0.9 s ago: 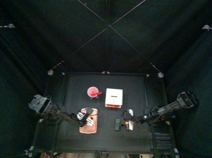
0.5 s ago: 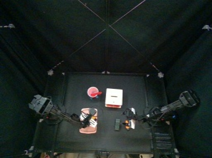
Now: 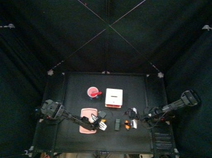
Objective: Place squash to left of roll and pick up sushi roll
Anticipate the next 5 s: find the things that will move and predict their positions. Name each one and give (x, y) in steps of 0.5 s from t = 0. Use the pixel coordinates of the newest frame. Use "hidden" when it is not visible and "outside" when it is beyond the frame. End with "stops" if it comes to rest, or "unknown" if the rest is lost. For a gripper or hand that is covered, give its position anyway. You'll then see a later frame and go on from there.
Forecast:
yellow toy squash: (103, 121) (105, 120) (106, 120) (106, 120) (107, 121) stops
robot's left gripper: (104, 122) (105, 120) (106, 120) (106, 120) (105, 119) (106, 118) (105, 117) (98, 111) (92, 102) (86, 102) (86, 102)
robot's right gripper: (125, 120) (125, 120) (125, 120) (125, 120) (125, 120) (125, 120) (125, 121) (124, 118) (122, 117) (121, 119) (118, 119)

